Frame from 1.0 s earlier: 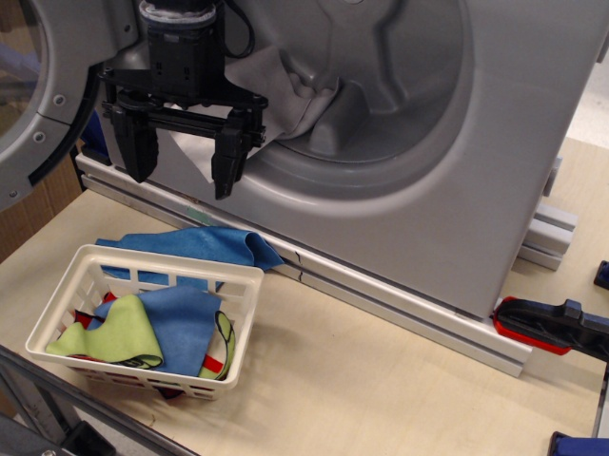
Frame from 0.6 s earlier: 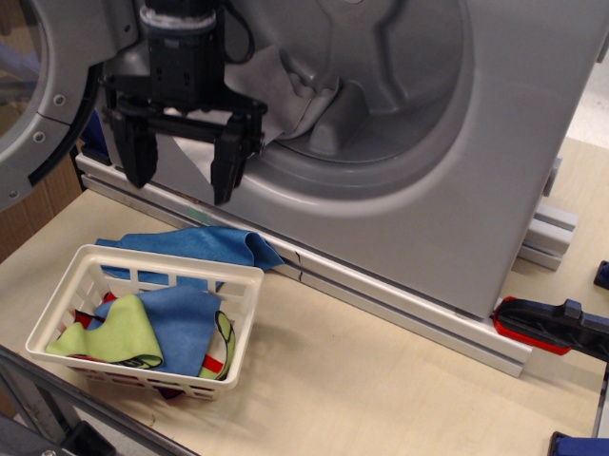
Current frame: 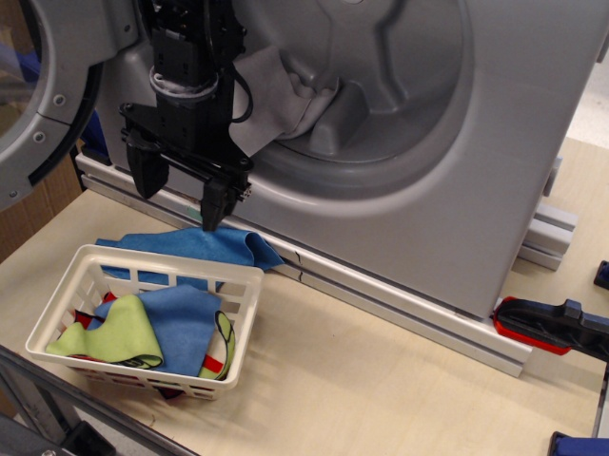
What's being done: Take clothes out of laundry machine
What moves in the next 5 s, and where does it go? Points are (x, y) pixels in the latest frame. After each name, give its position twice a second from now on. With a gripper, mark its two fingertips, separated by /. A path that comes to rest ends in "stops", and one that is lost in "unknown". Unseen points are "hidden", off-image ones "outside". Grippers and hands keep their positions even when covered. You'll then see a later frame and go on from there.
light gray cloth: (249, 114) (249, 114) (249, 114) (251, 115) (257, 113) (230, 142) (203, 171) (192, 232) (181, 293) (181, 299) (181, 302)
black robot gripper: (147, 197)/(209, 230) (179, 163)/(237, 202) (206, 113)/(261, 155) (215, 118)/(263, 154) (229, 122)/(255, 143) (205, 152)/(225, 166) (181, 182)/(195, 188) (160, 259)/(175, 263) (139, 335)/(154, 338) (142, 346)/(161, 350) (144, 352)/(165, 357)

